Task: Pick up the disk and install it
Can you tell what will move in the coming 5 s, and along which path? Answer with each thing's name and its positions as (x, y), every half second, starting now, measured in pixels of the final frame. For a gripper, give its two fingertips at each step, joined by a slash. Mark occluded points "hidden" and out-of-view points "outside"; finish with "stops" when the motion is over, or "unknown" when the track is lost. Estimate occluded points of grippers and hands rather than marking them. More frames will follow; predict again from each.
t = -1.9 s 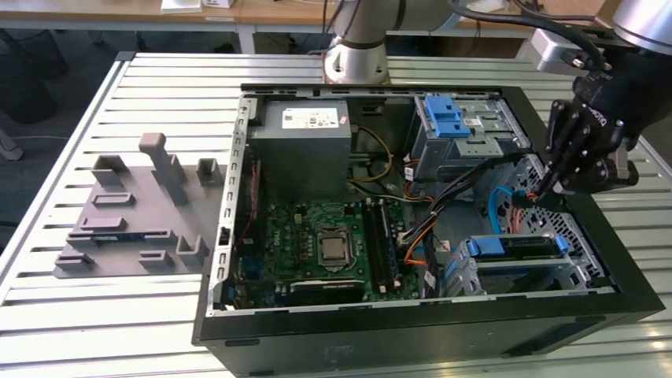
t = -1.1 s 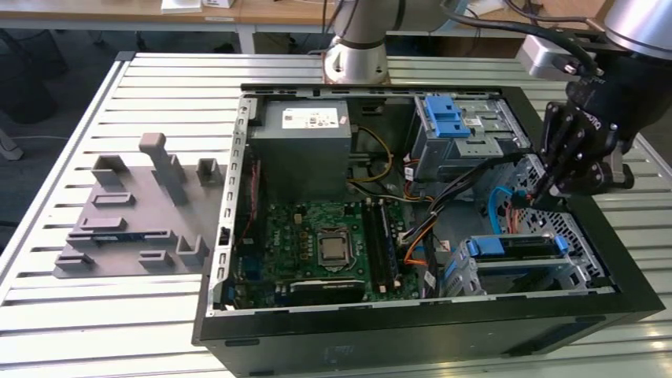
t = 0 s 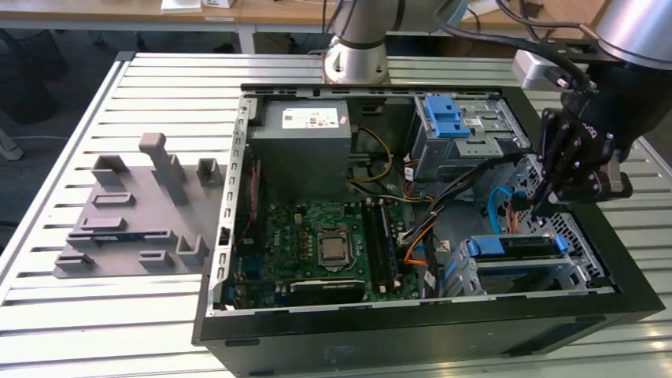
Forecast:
gripper: (542, 205)/(544, 209) (542, 209)/(545, 213) (542, 210)/(544, 215) (540, 210)/(542, 215) (542, 211)/(544, 216) (542, 213)/(545, 218) (541, 213)/(543, 218) (541, 218)/(543, 223) (542, 222)/(544, 227) stops

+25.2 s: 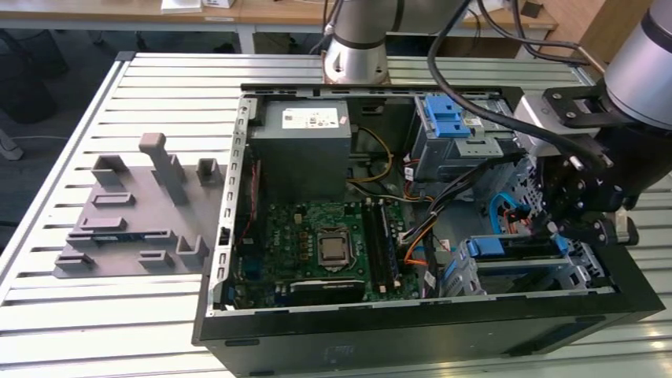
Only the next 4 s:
gripper: (541, 231)/(542, 232) (546, 226)/(546, 226) (548, 222)/(548, 223) (543, 220)/(543, 221) (534, 218)/(534, 219) (530, 216)/(530, 216) (528, 211)/(528, 212) (524, 210)/(524, 211) (521, 207)/(521, 207)

